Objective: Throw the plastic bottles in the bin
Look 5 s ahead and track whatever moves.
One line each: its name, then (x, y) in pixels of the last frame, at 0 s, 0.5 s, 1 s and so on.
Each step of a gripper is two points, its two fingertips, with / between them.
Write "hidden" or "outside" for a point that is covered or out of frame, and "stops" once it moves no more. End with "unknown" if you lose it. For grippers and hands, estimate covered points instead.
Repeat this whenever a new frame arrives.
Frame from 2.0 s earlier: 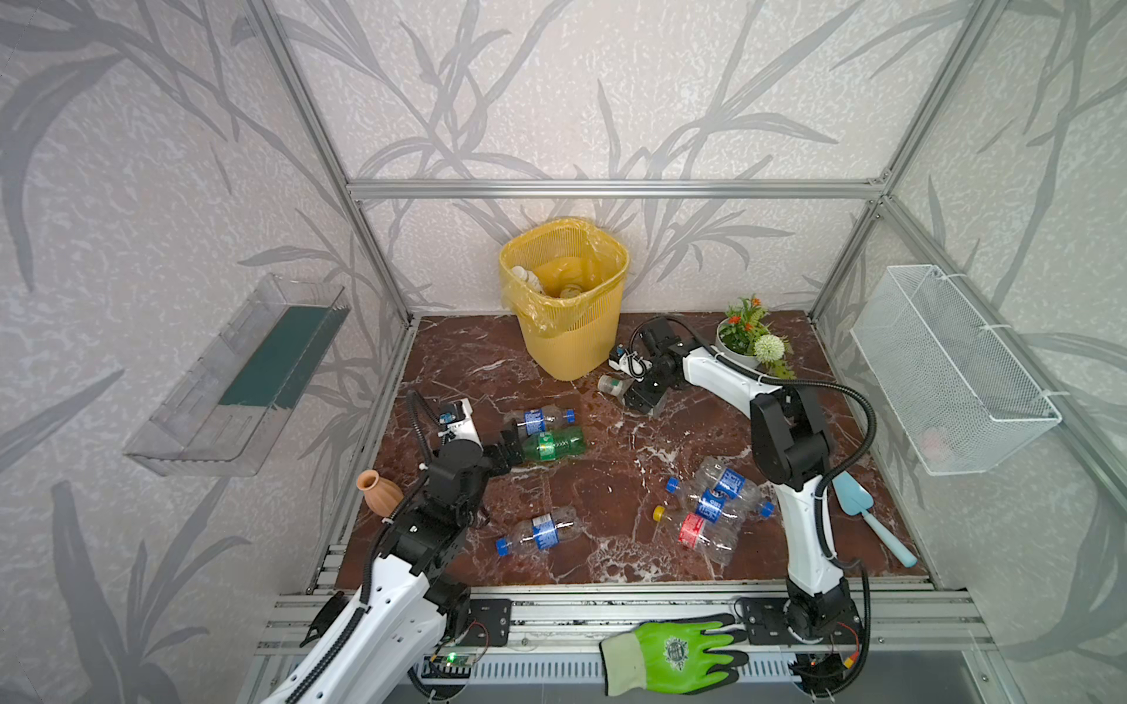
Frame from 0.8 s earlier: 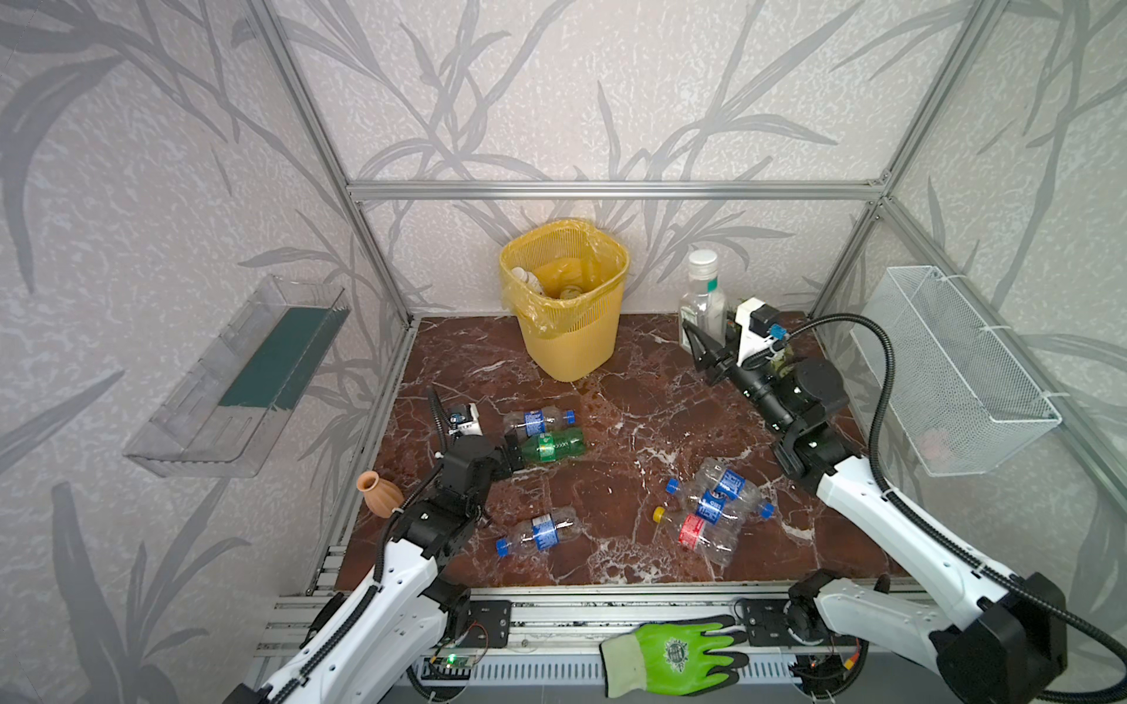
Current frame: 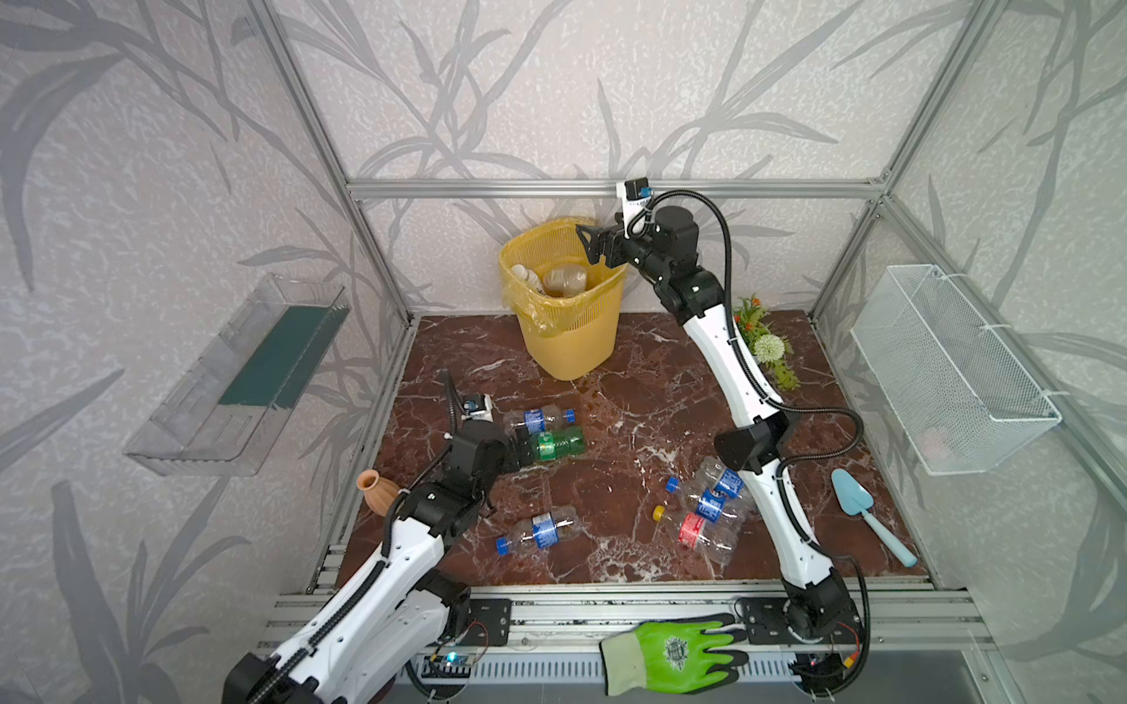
clear bottle with blue label: (539, 532) (539, 532) (539, 532) (539, 532) (539, 532) (540, 533) (546, 529) (564, 477) (567, 396) (569, 314) (566, 281)
robot's left gripper: (481, 437)/(526, 430) (496, 440)/(540, 441) (533, 465)/(572, 488) (542, 454)/(572, 488) (531, 499)/(546, 539) (546, 506)/(560, 542) (555, 518)/(566, 543) (580, 454)/(594, 476) (538, 321)/(567, 339) (551, 185)/(590, 198) (544, 190)/(596, 210)
robot's right gripper: (576, 226)/(611, 214) (611, 288)/(648, 268) (680, 366)/(720, 352) (712, 375)/(753, 369) (715, 376)/(754, 371) (716, 376)/(753, 372) (723, 373)/(760, 371) (724, 372)/(760, 371) (724, 373)/(760, 371) (728, 375)/(765, 373) (735, 386)/(775, 388)

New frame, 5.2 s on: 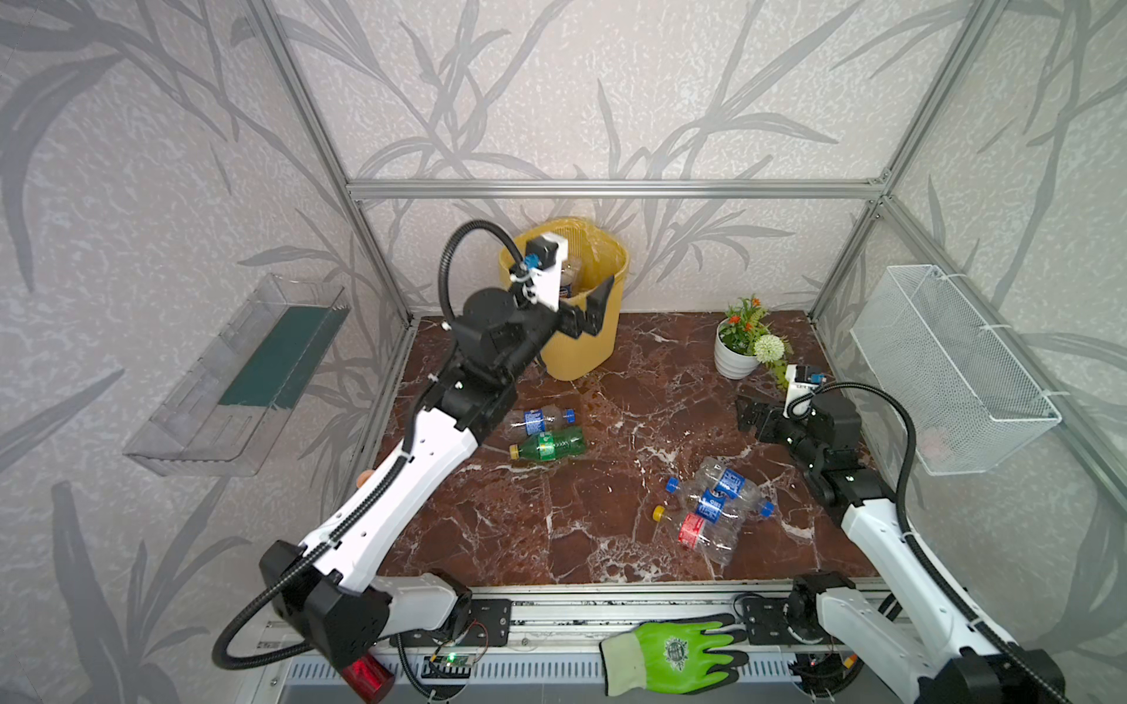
clear bottle with blue label: (563, 280) (563, 280) (563, 280) (563, 280) (563, 280) (563, 280) (563, 280) (563, 280) (571, 284) (585, 292) (585, 292)
red-label bottle with yellow cap: (696, 532) (696, 532) (695, 532) (695, 532) (694, 532) (664, 510) (627, 457) (595, 304) (567, 235) (549, 280) (549, 280)
robot's left gripper: (556, 252)/(607, 275) (554, 376)/(598, 395) (539, 384)/(585, 401) (532, 392)/(578, 408) (526, 397)/(572, 413) (521, 401)/(568, 416) (498, 412)/(546, 416) (494, 418)/(541, 419) (499, 423)/(546, 425) stops
robot's right gripper: (736, 397)/(775, 402) (725, 434)/(759, 441) (695, 489)/(730, 486) (683, 520)/(719, 512) (674, 536)/(710, 522) (664, 550)/(692, 535) (614, 483)/(635, 467) (621, 328)/(647, 313) (541, 264)/(574, 250) (595, 241)/(638, 221) (674, 366)/(716, 352)

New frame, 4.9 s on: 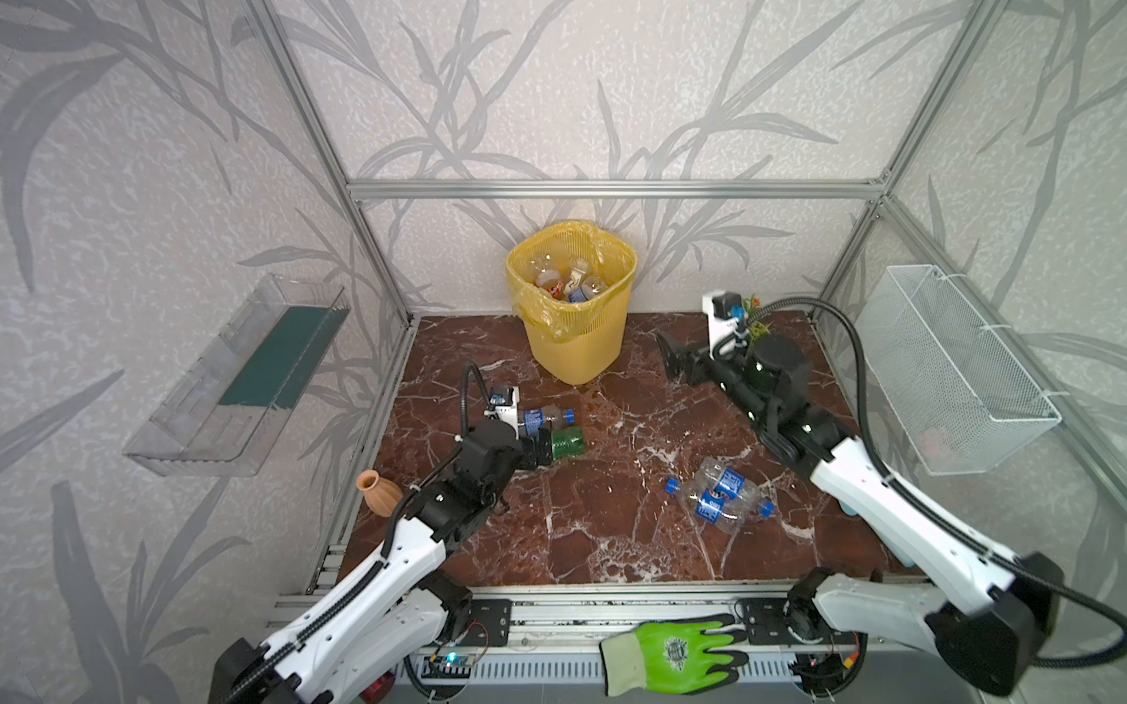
clear bottle with blue label: (706, 503) (706, 503) (706, 503) (696, 497) (670, 462) (649, 332) (587, 290) (575, 279) stops
robot's right gripper: (656, 334)/(701, 315) (695, 474)/(734, 469) (684, 499)/(720, 493) (675, 520)/(704, 511) (648, 482)/(669, 472) (627, 342)/(651, 325) (561, 232)/(594, 219) (601, 286)/(644, 263) (706, 430)/(752, 428) (705, 469)/(749, 468) (693, 486)/(725, 481)

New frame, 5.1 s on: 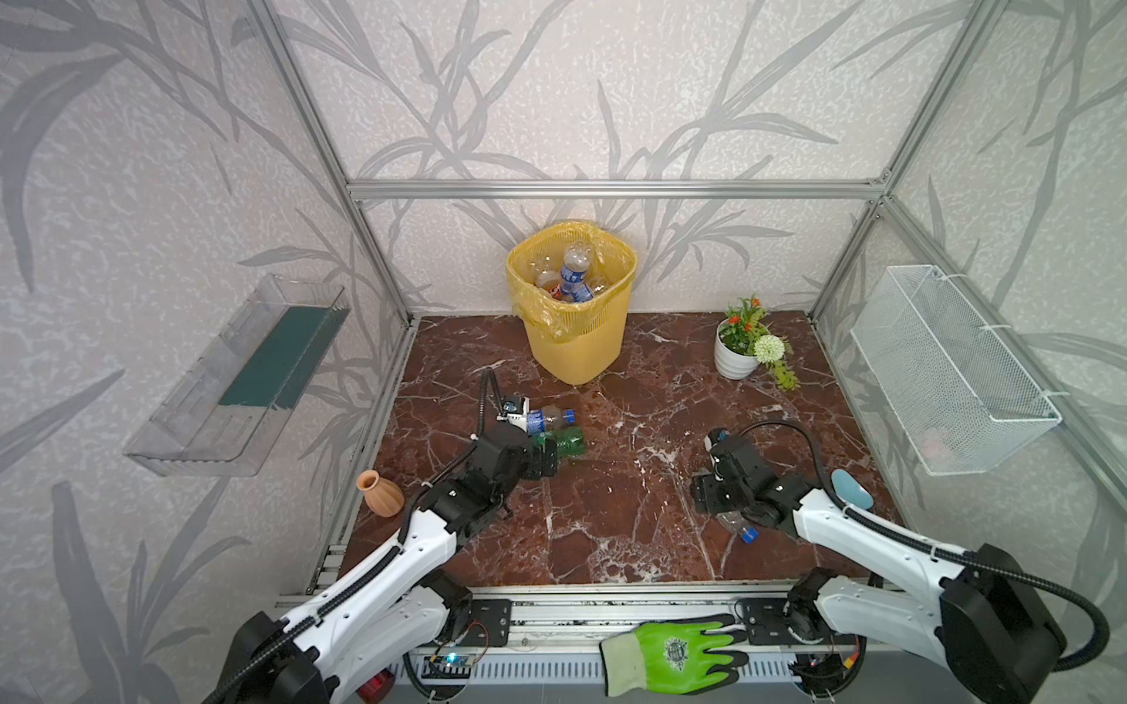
clear bottle with blue label: (729, 507) (718, 516) (700, 384) (640, 243) (579, 278) stops
green bottle: (549, 447) (549, 447) (549, 447) (549, 447) (549, 447) (549, 447) (549, 447) (574, 442) (580, 440) (582, 445) (589, 451)
robot's left gripper: (511, 433)/(555, 438) (509, 432)/(554, 437) (503, 438)/(548, 443) (504, 434)/(549, 440) (503, 430)/(548, 438) (524, 438)/(560, 455) (540, 441)/(570, 460) (554, 443)/(580, 462) (568, 432)/(594, 452) (576, 428)/(600, 449) (591, 437)/(609, 453)
robot's right gripper: (692, 490)/(723, 484) (690, 504)/(709, 500) (672, 386)/(690, 379) (615, 223)/(637, 213) (558, 237)/(596, 220) (629, 331)/(669, 312) (688, 385)/(727, 379) (695, 397)/(734, 395) (701, 399)/(740, 398) stops

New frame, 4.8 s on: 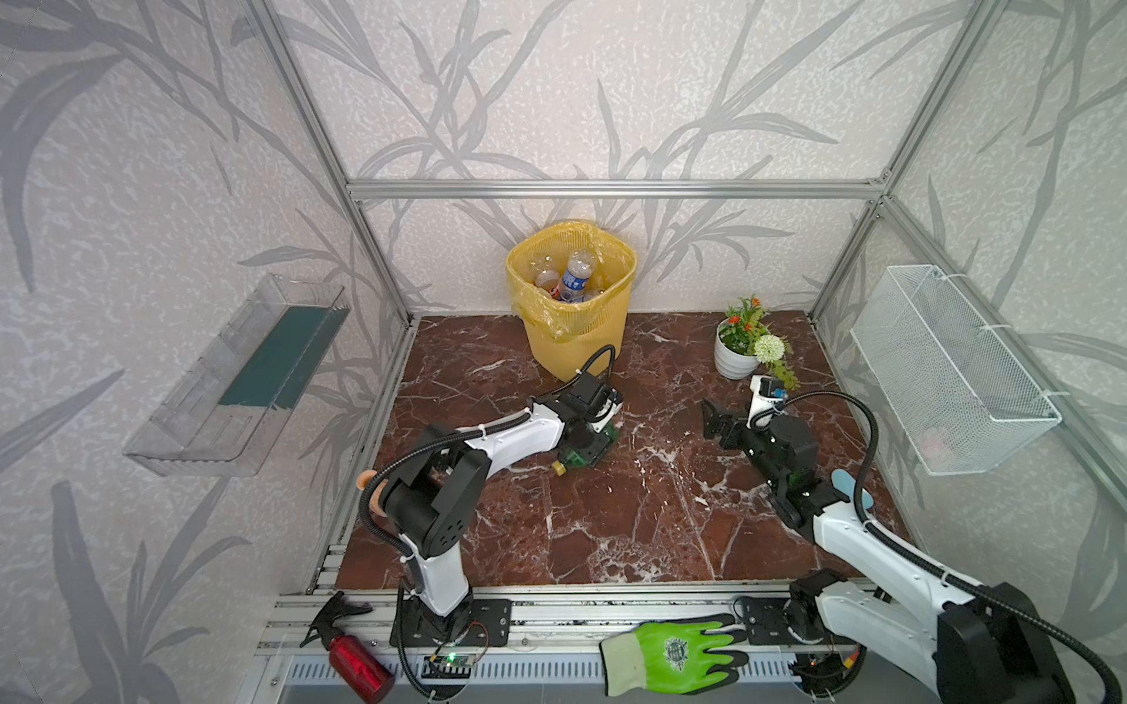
green bottle: (586, 449) (594, 455) (606, 445) (570, 345) (576, 289) (591, 282) stops
robot's left gripper: (585, 434)/(605, 452) (594, 440)/(614, 458) (603, 444)/(620, 458) (562, 328)/(589, 347) (559, 209)/(594, 222) (549, 244)/(596, 263) (507, 376)/(550, 388) (521, 405)/(556, 425) (531, 410)/(558, 431) (545, 421)/(564, 434) (544, 431)/(565, 445)
robot's right gripper: (705, 400)/(743, 401) (709, 400)/(747, 402) (718, 398)/(755, 402) (724, 398)/(761, 403) (729, 399)/(768, 404) (737, 402)/(777, 407) (732, 406)/(771, 411) stops

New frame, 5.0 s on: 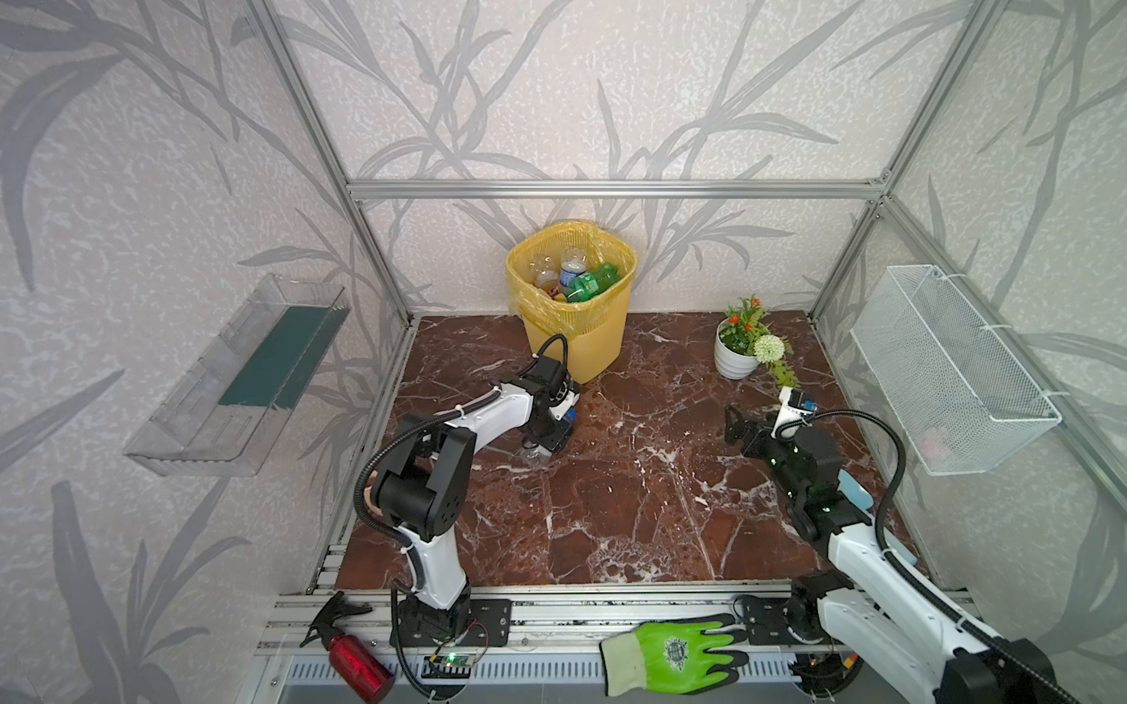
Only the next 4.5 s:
clear bottle with blue label: (551, 431) (561, 415) (549, 338) (560, 268) (593, 266) stops
robot's left gripper: (544, 431)/(565, 445) (558, 436)/(572, 444) (514, 334)/(537, 345) (542, 215)/(579, 227) (531, 245)/(579, 260) (508, 307)/(556, 318) (447, 387)/(496, 381) (430, 419)/(475, 409) stops

